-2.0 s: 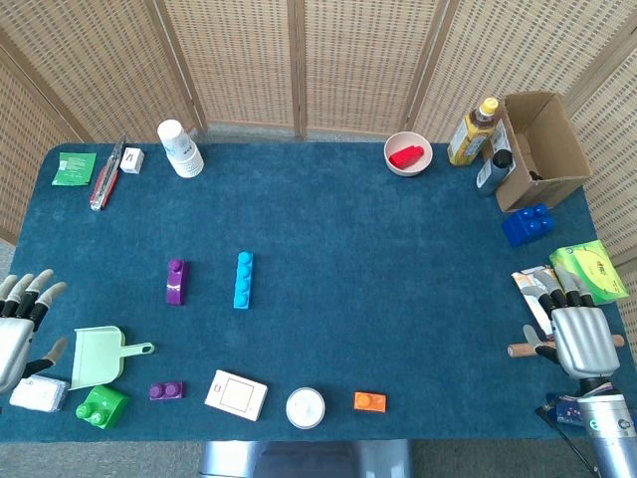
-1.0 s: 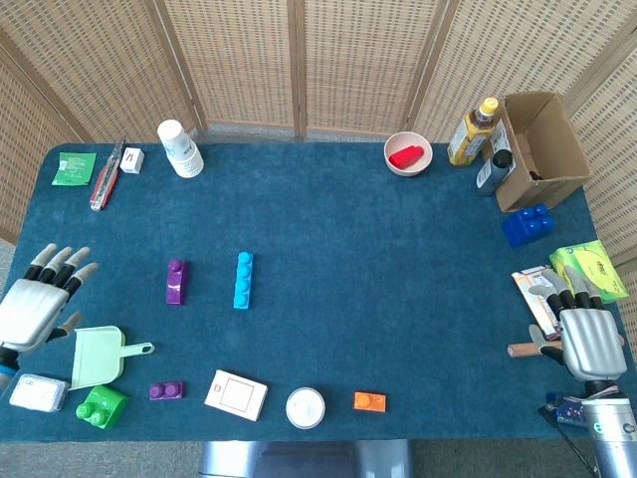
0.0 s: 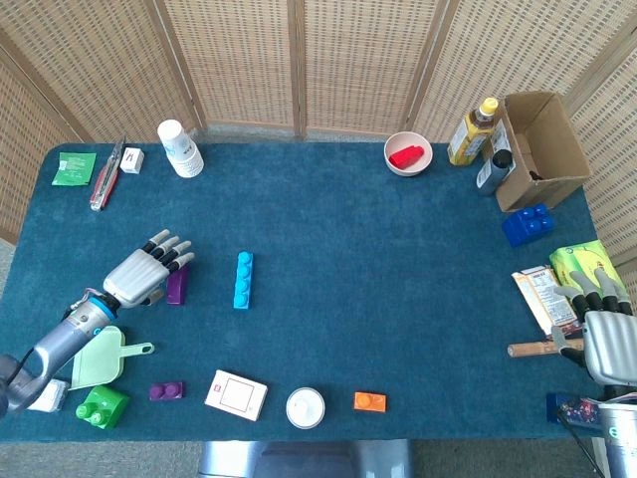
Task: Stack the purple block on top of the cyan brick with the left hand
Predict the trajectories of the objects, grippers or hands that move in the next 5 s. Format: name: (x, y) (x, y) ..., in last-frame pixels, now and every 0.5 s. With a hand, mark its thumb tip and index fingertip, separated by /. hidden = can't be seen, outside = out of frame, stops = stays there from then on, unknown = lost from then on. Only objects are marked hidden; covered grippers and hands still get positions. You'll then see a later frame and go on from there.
long purple block: (176, 282) (186, 280) (193, 279) (194, 274) (202, 269) (220, 269) (232, 273) (238, 272) (242, 273) (243, 279) (240, 283)
left robot hand: (162, 292)/(193, 256) (180, 291)/(205, 263) (191, 290)/(204, 273) (192, 285)/(205, 268) (199, 279)/(214, 266) (215, 278)/(231, 268) (227, 282)/(244, 273) (231, 282)/(250, 273) (235, 282)/(254, 275) (235, 287)/(255, 282) (232, 288)/(252, 287)
right robot hand: (555, 328)/(554, 289) (562, 329)/(563, 291) (568, 333)/(571, 294) (565, 332)/(568, 292) (561, 327)/(565, 288) (568, 325)/(576, 286) (573, 324)/(581, 286) (575, 324)/(585, 287) stops

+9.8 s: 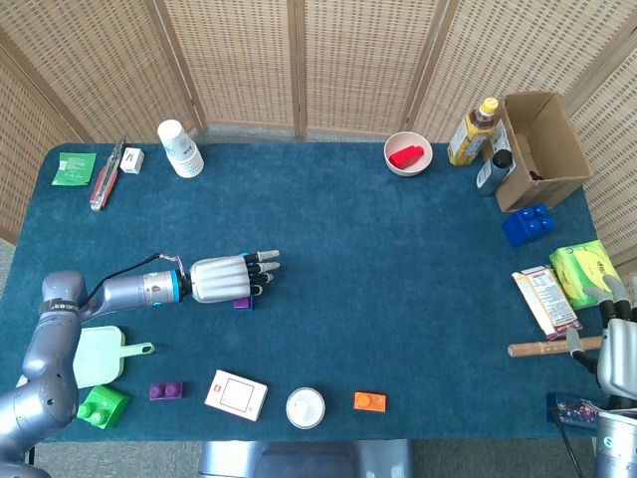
left robot hand: (232, 290)/(254, 293) (232, 288)/(254, 291) (232, 287)/(253, 289) (231, 287)/(253, 287) (232, 287)/(254, 286) (232, 290)/(254, 282) (234, 288)/(259, 276) (233, 277)/(270, 257) (240, 283)/(268, 245) (259, 288)/(279, 246) (273, 290)/(287, 245)
right robot hand: (571, 330)/(584, 290) (571, 330)/(584, 290) (572, 330)/(585, 290) (572, 330)/(585, 290) (573, 330)/(586, 290) (574, 330)/(588, 290) (576, 331)/(590, 290) (576, 332)/(590, 290) (572, 333)/(588, 291) (579, 336)/(596, 295) (588, 340)/(606, 299)

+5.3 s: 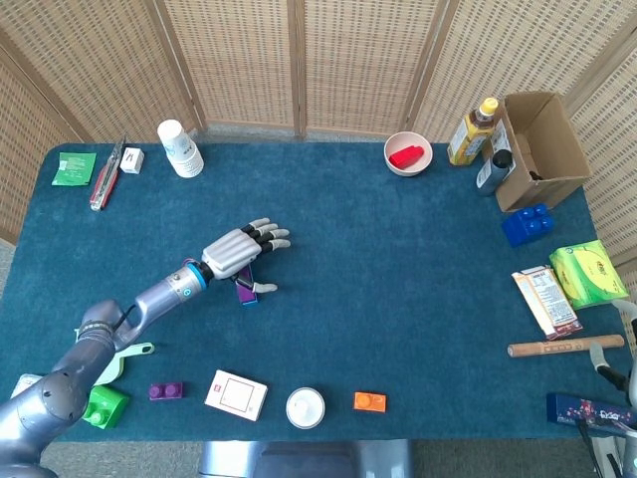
left robot hand: (277, 288)/(290, 244) (278, 291)/(291, 247) (277, 290)/(290, 246) (277, 289)/(289, 244) (280, 289)/(291, 243) (283, 290)/(294, 244) (284, 289)/(296, 243) (284, 278)/(297, 229) (270, 275)/(286, 221) (238, 283)/(252, 225) (171, 306)/(170, 245)
right robot hand: (594, 345)/(612, 302) (597, 345)/(616, 303) (599, 345)/(617, 303) (600, 345)/(618, 303) (601, 346)/(621, 304) (604, 347)/(624, 305) (605, 346)/(625, 304) (603, 345)/(622, 303) (592, 335)/(608, 294) (576, 323)/(585, 281) (561, 319)/(566, 277)

